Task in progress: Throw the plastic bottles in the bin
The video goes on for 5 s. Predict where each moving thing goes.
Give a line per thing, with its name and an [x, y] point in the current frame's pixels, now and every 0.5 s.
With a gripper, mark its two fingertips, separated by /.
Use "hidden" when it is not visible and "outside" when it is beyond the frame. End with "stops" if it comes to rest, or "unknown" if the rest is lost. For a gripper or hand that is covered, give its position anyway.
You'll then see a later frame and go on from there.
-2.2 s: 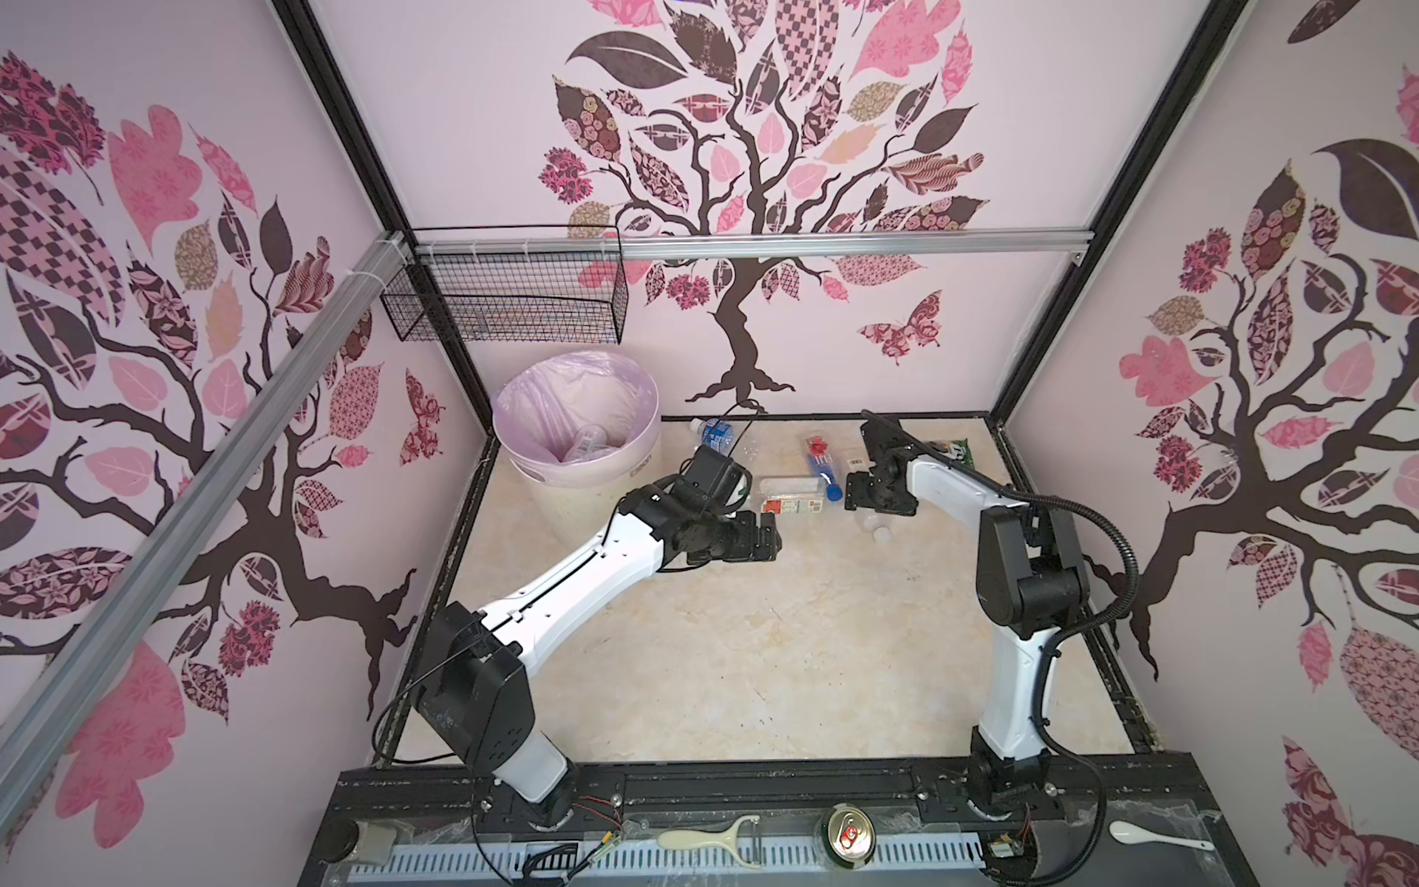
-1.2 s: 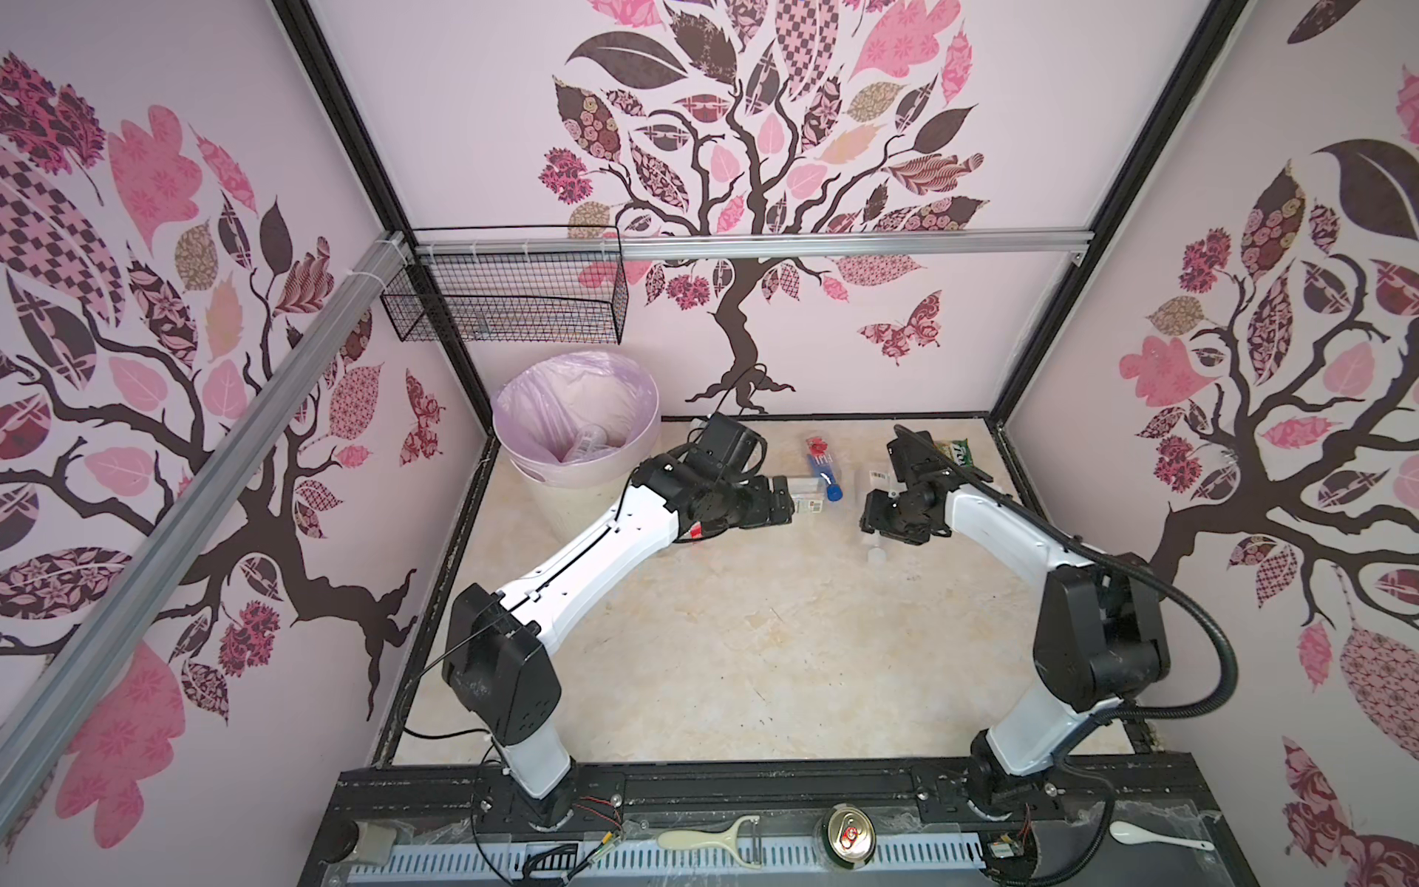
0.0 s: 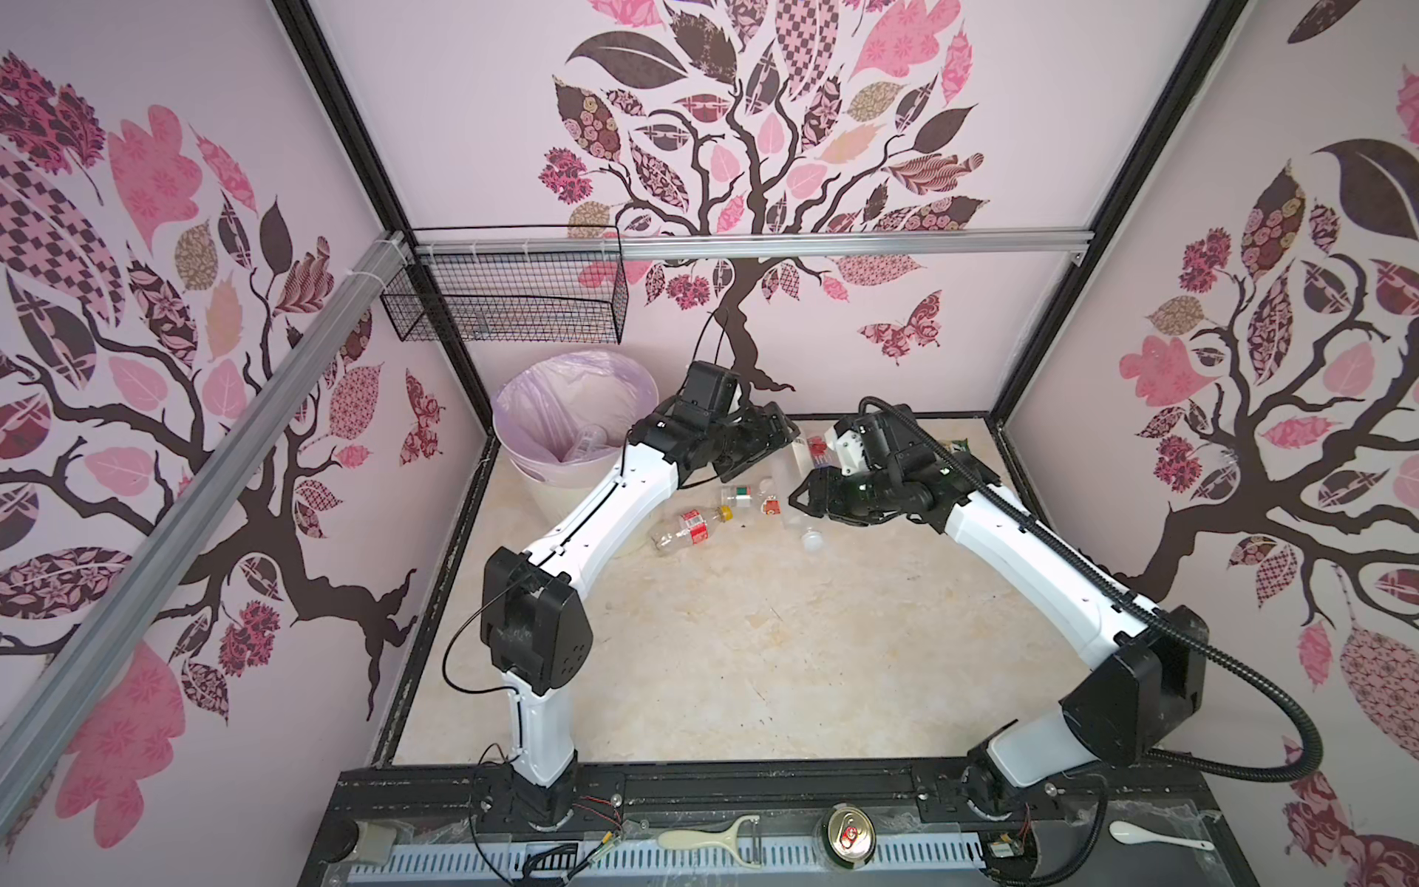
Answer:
clear square bottle with yellow-white label: [800, 481] [789, 475] [787, 471] [789, 430] [704, 367] [606, 276] [578, 297] [595, 380] hidden hidden [601, 410]
left gripper: [796, 439]/[778, 406] [792, 435]/[774, 401] [792, 431]/[776, 407] [792, 392]/[774, 368] [703, 339]/[685, 304] [616, 273]/[590, 217] [592, 290]/[567, 236] [613, 325]/[591, 275] [675, 354]/[660, 303] [753, 420]/[748, 372] [777, 499]/[772, 458]
right gripper: [789, 501]/[812, 477] [780, 497]/[803, 472] [780, 493]/[803, 468] [776, 459]/[805, 432] [783, 424]/[809, 398] [770, 405]/[800, 380] [758, 400]/[789, 374] [754, 403]/[785, 376] [767, 411]/[797, 385] [816, 428]/[842, 400] [840, 451]/[854, 416]

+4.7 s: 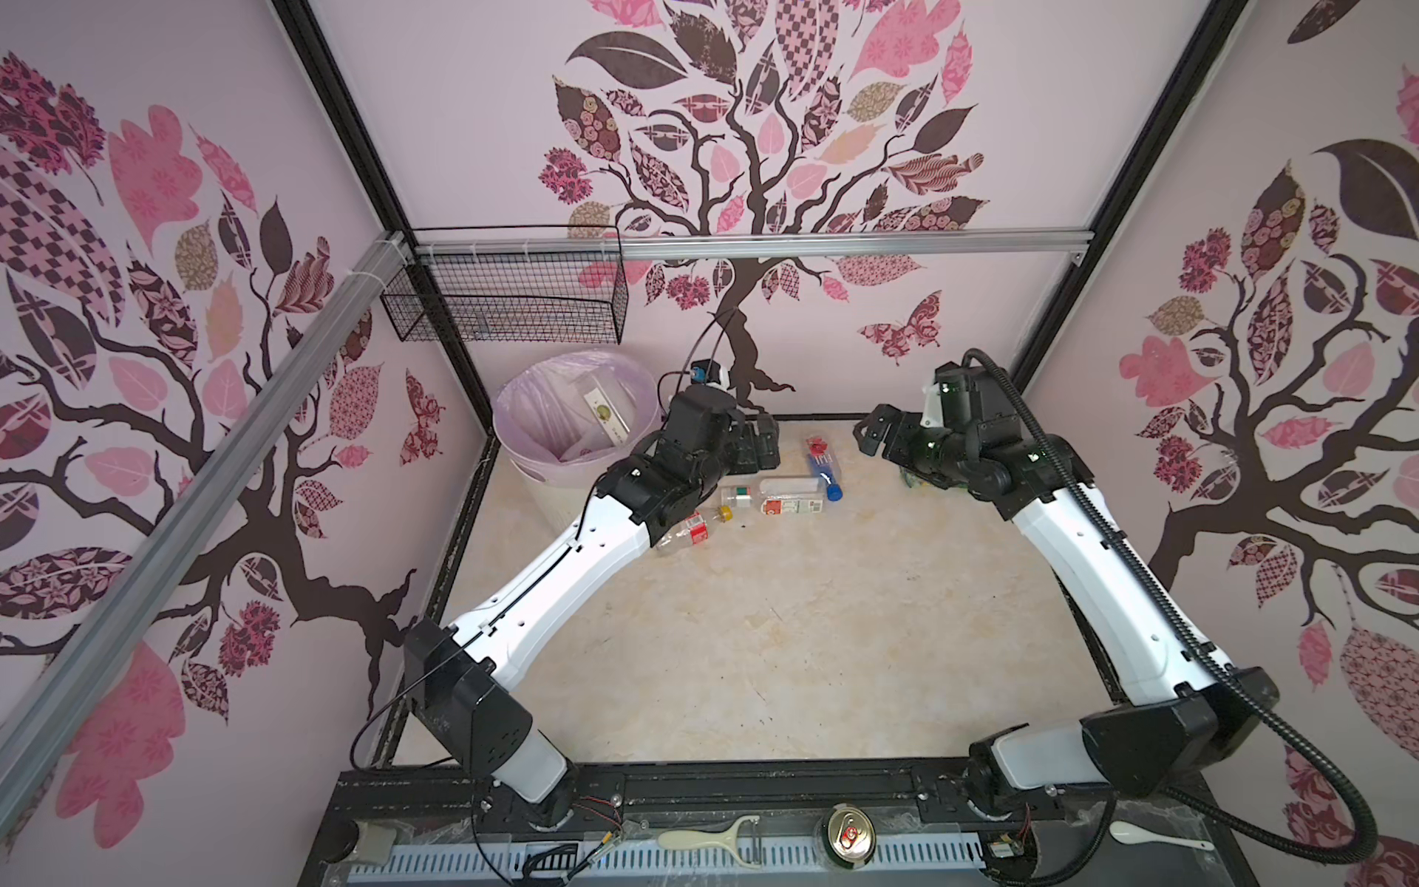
blue-capped bottle with red flower label: [823, 466] [823, 466] [823, 466] [827, 468] [839, 480] [859, 524] [851, 568] [839, 592] [843, 589] [843, 588] [829, 586]
left gripper: [778, 463]/[776, 419] [776, 523]/[769, 483] [774, 543]/[767, 503] [769, 548]/[765, 508] [774, 537]/[768, 497] [781, 531]/[771, 491] [783, 541]/[772, 503] [779, 552]/[768, 514] stops
right gripper: [856, 439]/[878, 406] [829, 459]/[838, 424] [807, 461]/[812, 428] [798, 470]/[803, 439] [816, 485]/[819, 453] [841, 529]/[846, 495] [832, 573]/[835, 537] [820, 592]/[824, 556] [827, 605]/[831, 566] [832, 616]/[837, 577] [821, 622]/[824, 582]

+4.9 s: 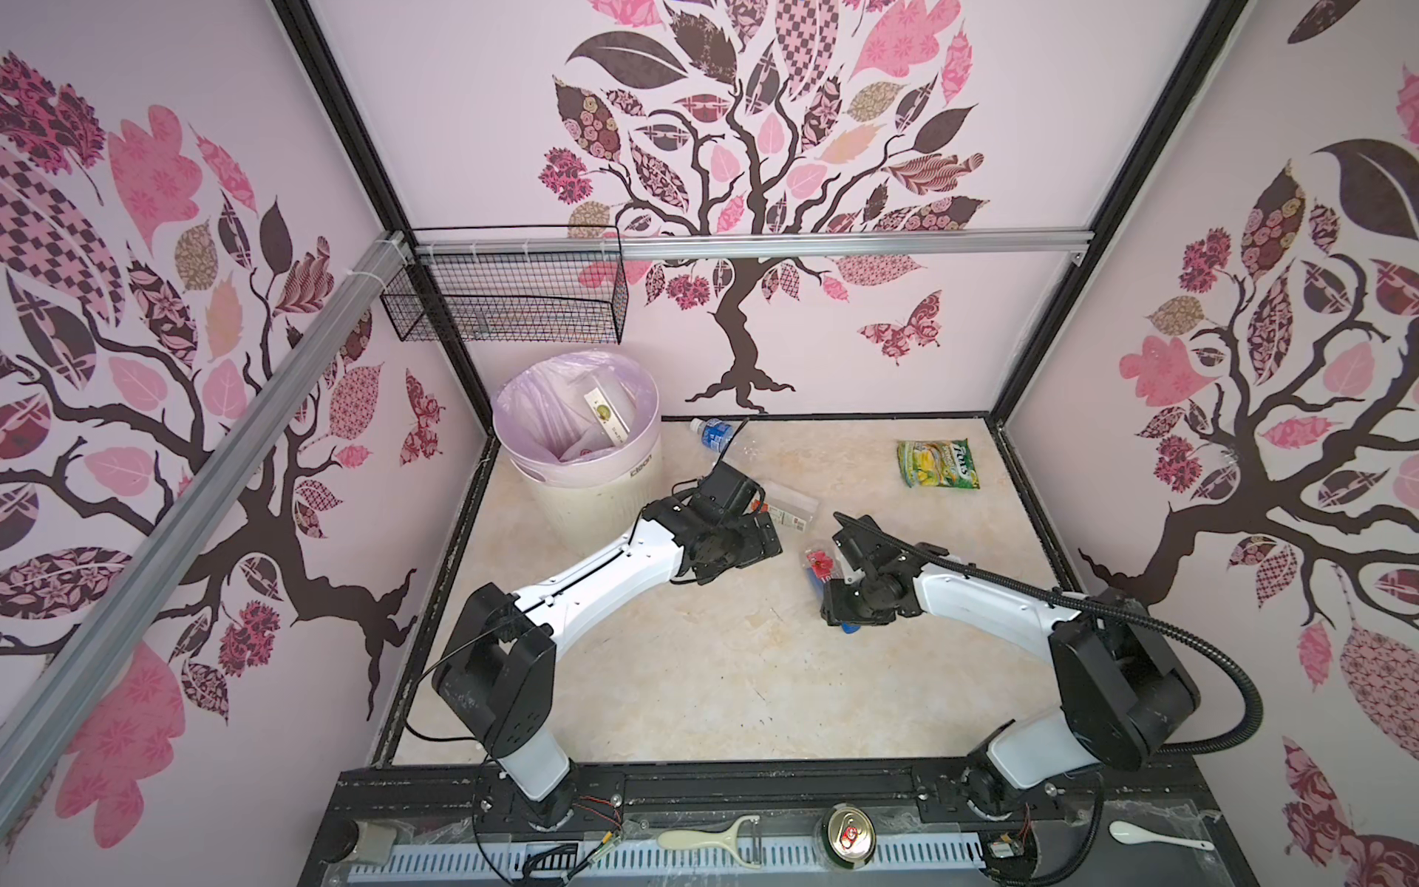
blue-capped bottle with red flower label: [831, 585] [814, 588] [812, 590] [813, 589] [815, 588] [816, 586] [815, 566] [813, 547] [809, 538] [804, 528] [799, 521]
left gripper: [780, 550]/[769, 512] [743, 546]/[727, 508] [748, 555]/[732, 519] [755, 558]/[740, 523] [762, 562]/[748, 527] [770, 566]/[758, 530] [787, 570]/[780, 532] [803, 573]/[800, 534] [809, 556]/[800, 521] [814, 538]/[800, 508] [817, 526]/[799, 500]
right gripper: [825, 621]/[829, 581] [794, 630]/[792, 590] [805, 626]/[803, 585] [807, 603]/[817, 580] [809, 580]/[830, 575] [811, 557]/[842, 569] [806, 535]/[835, 547] [800, 514]/[829, 527] [795, 505]/[824, 521] [789, 496]/[819, 515] [785, 486]/[818, 507]

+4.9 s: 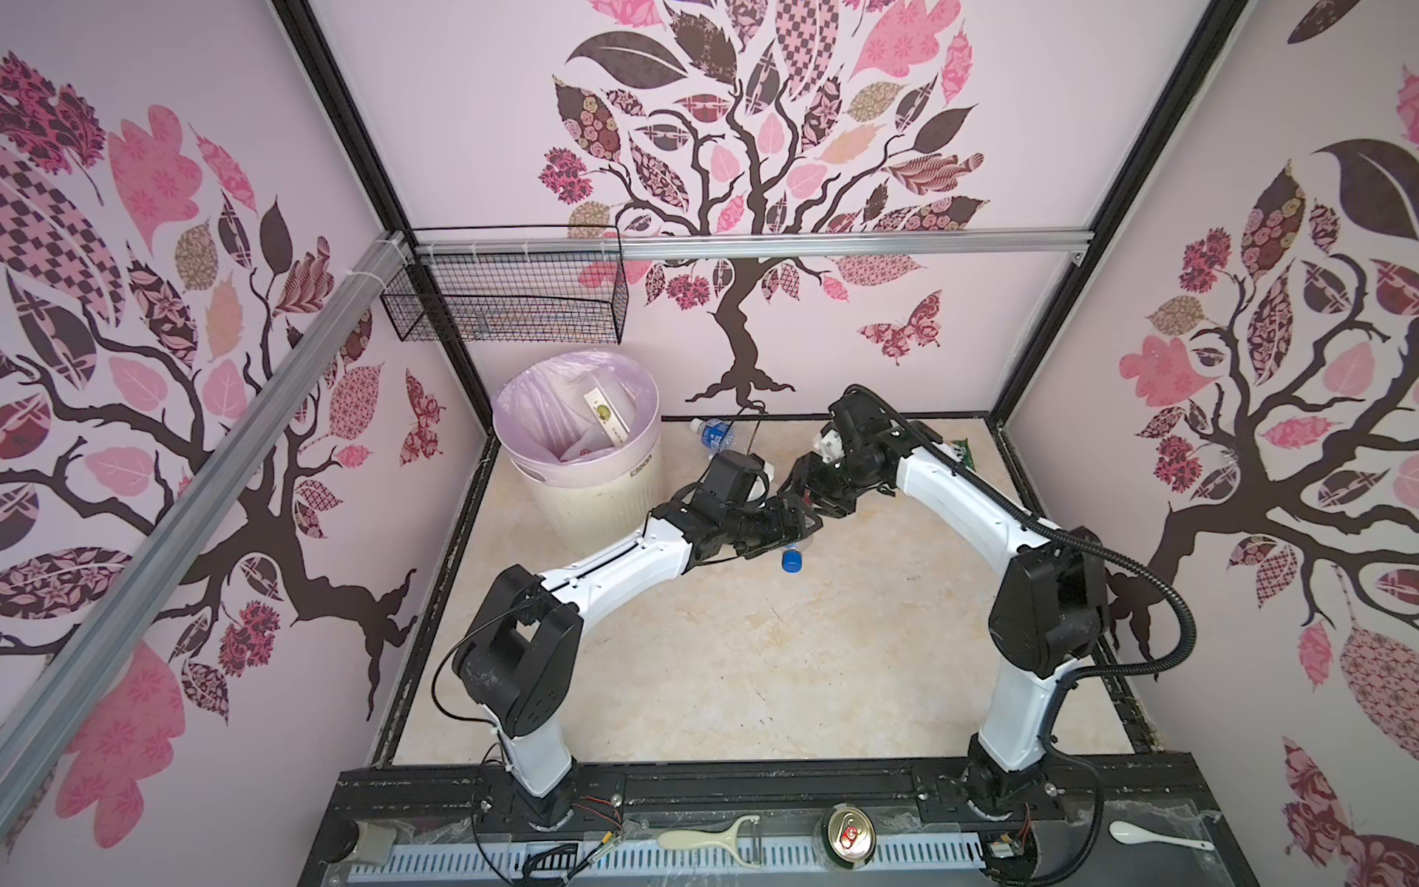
blue-capped bottle with red flower label: [800, 521] [796, 522] [793, 523] [785, 524] [736, 442] [608, 346] [493, 285] [581, 446] hidden [581, 446] [581, 446]
left gripper: [818, 526]/[800, 499] [813, 528]/[796, 504] [807, 530]/[793, 510] [799, 533]/[785, 516] [753, 467]/[745, 435] [650, 394]/[636, 354] [555, 336]/[532, 292] [594, 361]/[561, 322] [688, 417]/[664, 373] [757, 541]/[752, 489] [723, 612]/[727, 557]
right gripper: [785, 490]/[816, 510] [787, 477]/[822, 500] [790, 463]/[829, 489] [798, 445]/[840, 475] [807, 412]/[842, 399] [776, 414]/[809, 389] [742, 424]/[776, 397] [741, 426]/[772, 399] [773, 441]/[800, 413] [809, 496]/[823, 462] [794, 503]/[794, 468]

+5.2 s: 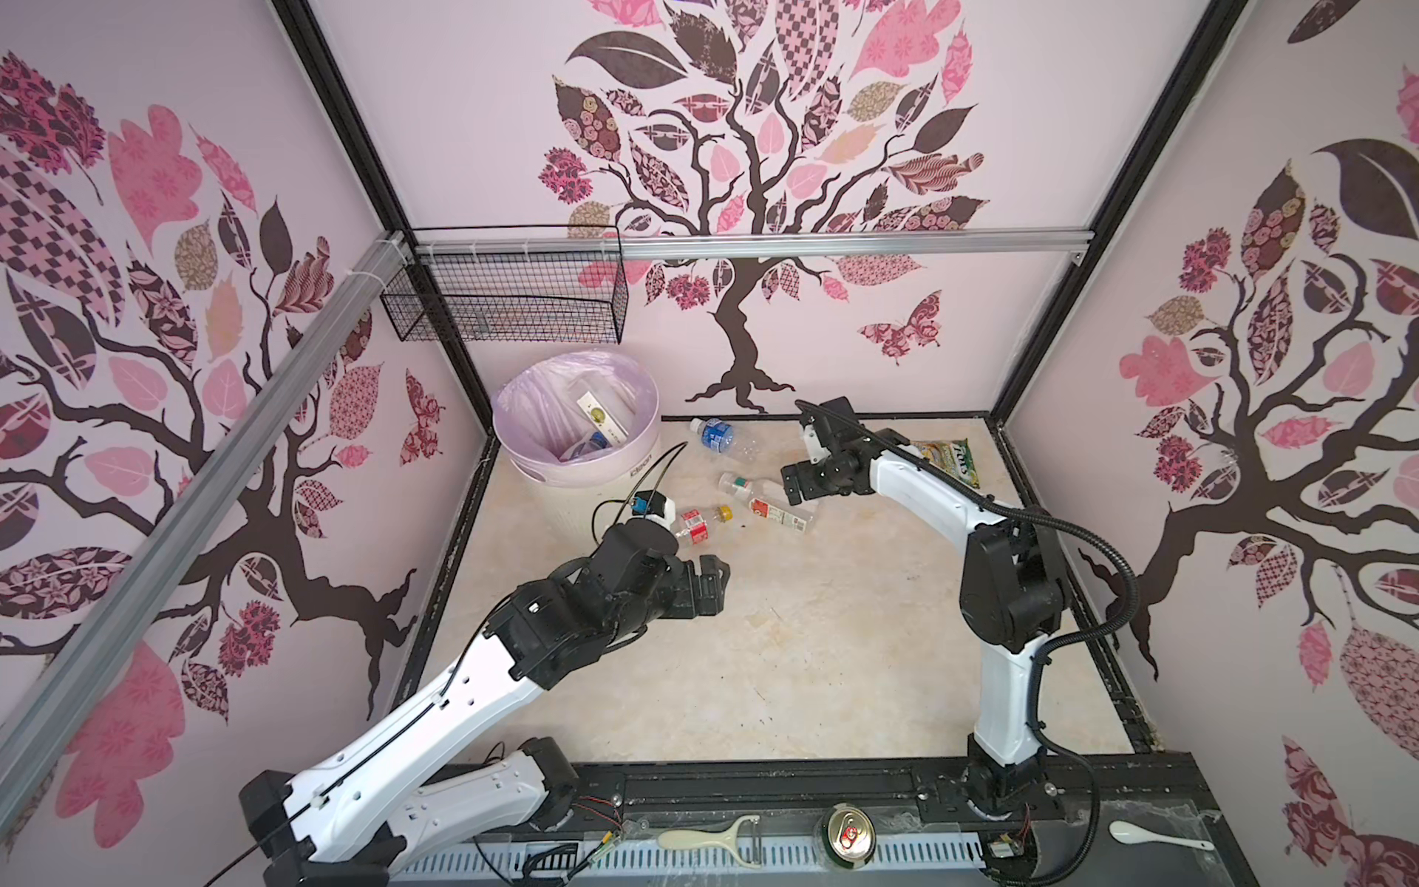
clear square bottle with red-white label: [776, 501] [774, 497] [783, 492] [798, 498] [804, 477] [789, 480] [774, 481] [766, 481] [721, 451] [643, 419] [559, 387]
left gripper: [723, 612]/[725, 559] [716, 605]/[714, 554] [721, 601]/[716, 552] [738, 576]/[730, 530] [775, 496]/[759, 455] [782, 460]/[763, 421] [773, 439]/[755, 403] [766, 433]/[752, 410] [712, 400]/[698, 375] [625, 362]/[612, 334] [534, 323]/[521, 294]
right gripper: [787, 501]/[783, 468] [765, 521]/[754, 490] [780, 539]/[772, 508] [797, 557]/[793, 525] [797, 533]/[810, 505] [780, 528]/[803, 502] [765, 529]/[794, 506] [759, 528]/[788, 506] [758, 506]/[789, 525] stops

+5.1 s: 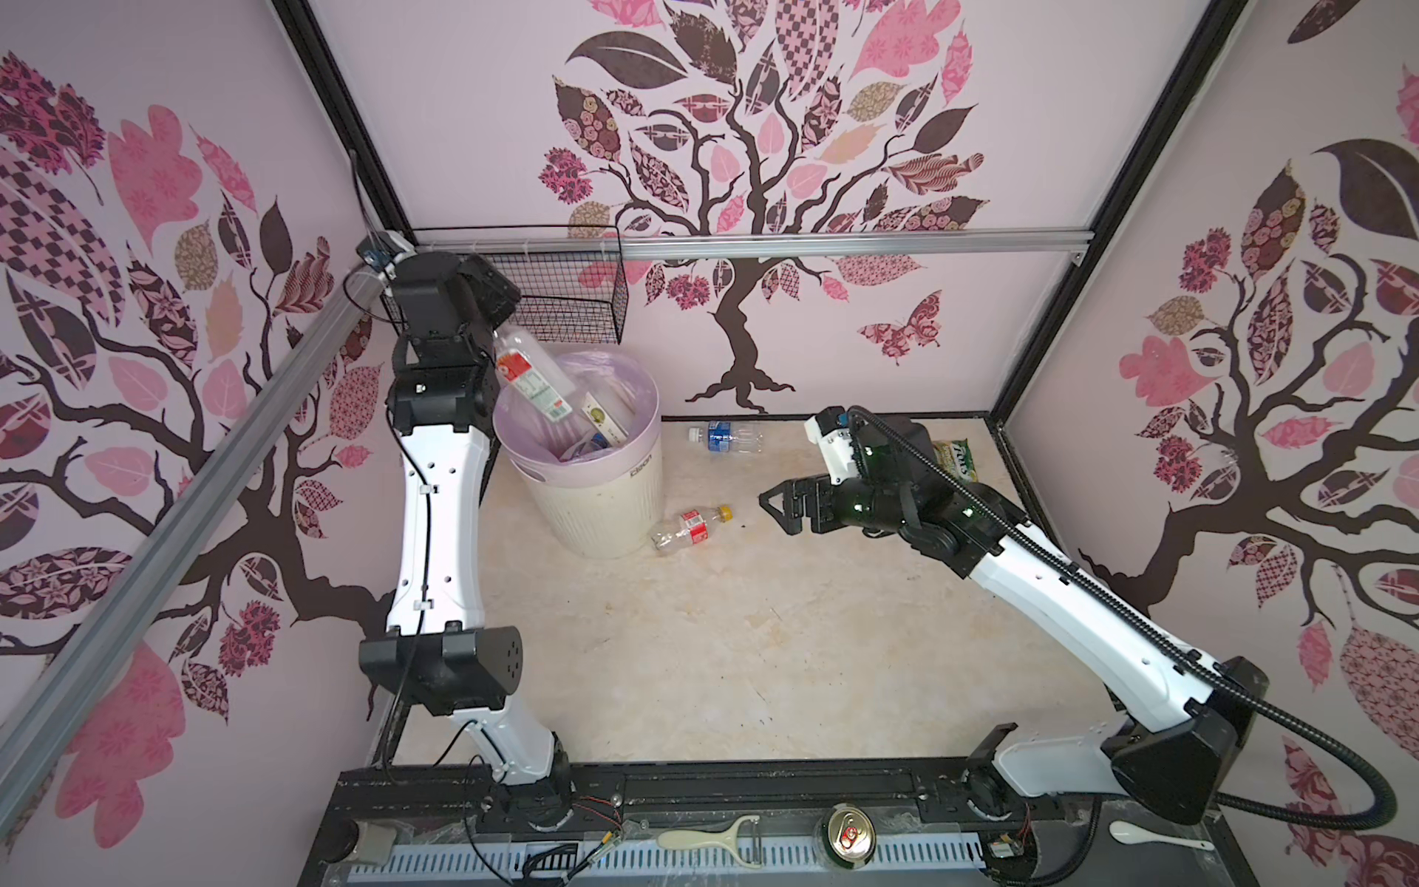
clear square bottle with red-white label: [537, 379] [557, 415] stops
left gripper: [510, 313]/[497, 284] [574, 317]/[534, 273] [610, 379]/[570, 339] [691, 481]/[662, 441] [615, 448]/[598, 411] [503, 355]/[517, 326] [484, 314]/[494, 283] [506, 322]/[514, 291] [514, 333]/[523, 302] [519, 311]/[525, 278] [525, 310]/[532, 279]
right gripper: [758, 499]/[789, 530] [756, 501]/[787, 532] [752, 503]/[778, 530] [752, 444]/[765, 467] [740, 437]/[755, 457] [735, 445]/[753, 465] stops

